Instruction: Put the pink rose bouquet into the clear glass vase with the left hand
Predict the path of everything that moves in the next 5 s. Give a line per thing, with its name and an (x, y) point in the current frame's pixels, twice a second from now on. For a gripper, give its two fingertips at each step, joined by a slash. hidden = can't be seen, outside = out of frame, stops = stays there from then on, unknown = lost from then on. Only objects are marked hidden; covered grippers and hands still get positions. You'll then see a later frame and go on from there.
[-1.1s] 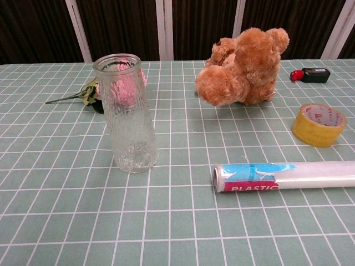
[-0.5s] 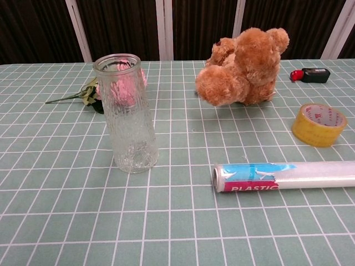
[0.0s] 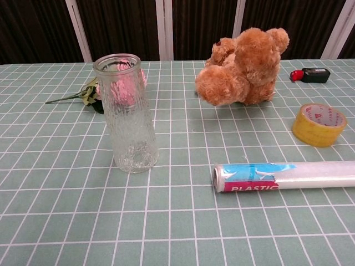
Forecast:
pink rose bouquet: (106, 89) (106, 89) (106, 89) (106, 89) (106, 89) (106, 90) (106, 93) (88, 61) (58, 24) (42, 11) (71, 12)
left robot gripper: outside outside (39, 91)/(58, 40) (69, 102)/(85, 58) (91, 108)/(108, 70) (109, 108)/(121, 78) (116, 101)/(123, 84) (89, 61)/(94, 46) (63, 33)/(69, 19) outside outside

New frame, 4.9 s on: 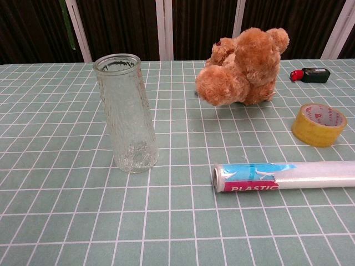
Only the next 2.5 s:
pink rose bouquet: (64, 11) (97, 14) (105, 15) (105, 19) (119, 36) (119, 37)

